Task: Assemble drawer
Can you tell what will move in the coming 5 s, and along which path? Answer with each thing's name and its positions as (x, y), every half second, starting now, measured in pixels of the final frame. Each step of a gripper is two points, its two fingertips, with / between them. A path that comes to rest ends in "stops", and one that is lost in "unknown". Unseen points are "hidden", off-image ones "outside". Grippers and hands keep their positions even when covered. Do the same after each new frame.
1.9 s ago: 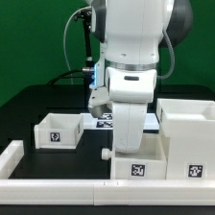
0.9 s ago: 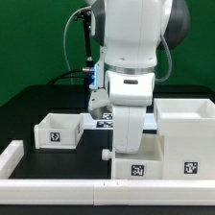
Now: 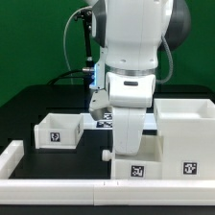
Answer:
white drawer with knob: (137, 160) (136, 160) (136, 157) (136, 158) (135, 159) (135, 161) (136, 159) (138, 160) (144, 163) (146, 163) (146, 163)
gripper: (125, 151)/(125, 150) (125, 151)/(125, 150) (125, 148)/(125, 147) (124, 149)/(124, 148) (132, 151)/(133, 150) (128, 153)/(128, 152) (123, 153)/(123, 152) (124, 154)/(124, 153) (130, 158)/(130, 157) (135, 157)/(135, 156) (134, 155)/(133, 150)

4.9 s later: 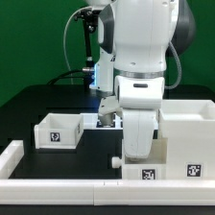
white drawer with knob: (146, 163) (146, 164) (146, 164) (155, 163) (164, 163) (172, 163) (176, 163) (178, 163) (179, 164) stops
gripper: (134, 157)/(134, 156) (120, 138)/(120, 125) (91, 165)/(96, 145) (104, 167)/(109, 148) (115, 167)/(121, 148) (137, 167)/(142, 148) (136, 166)/(142, 147) (143, 166)/(149, 147) (129, 163)/(137, 145) (117, 158)/(127, 140) (111, 152)/(121, 135)

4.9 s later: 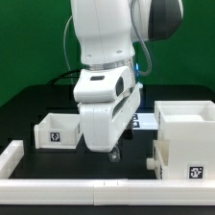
white drawer with knob: (59, 131) (59, 131) (59, 131) (59, 131) (59, 131) (59, 131) (59, 131) (59, 130) (61, 127) (65, 120) (83, 123)
gripper: (116, 158)/(126, 140) (87, 125)/(102, 113) (83, 124)/(94, 112) (68, 119)/(75, 107) (56, 117)/(62, 106) (57, 129)/(64, 118) (57, 132)/(64, 120) (61, 126)/(61, 125) (62, 121)/(63, 121) (66, 115)/(67, 115) (84, 118)/(84, 117)

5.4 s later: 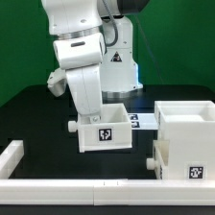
white drawer with knob: (103, 128) (112, 133) (123, 140) (136, 142) (140, 142) (141, 143) (140, 143) (139, 143) (137, 144) (139, 143) (144, 143)
gripper: (95, 121)/(94, 121) (101, 125)/(101, 125) (112, 134)/(112, 133) (125, 134)/(125, 133) (129, 135)/(129, 134) (130, 135)/(129, 134) (129, 135)/(129, 134) (130, 135)/(130, 134) (130, 136)/(130, 135) (132, 136)/(132, 135) (130, 137)/(130, 136)

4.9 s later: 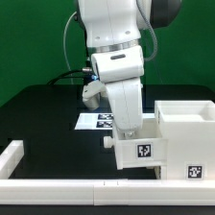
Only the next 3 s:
white drawer with knob: (141, 143) (154, 142) (159, 142) (159, 142) (159, 142) (164, 142) (173, 142)
gripper: (129, 137)/(129, 136) (144, 135)/(144, 134) (149, 135)/(148, 134) (141, 120)/(140, 107) (112, 125)/(113, 109) (112, 143)/(113, 124) (143, 139)/(145, 122)

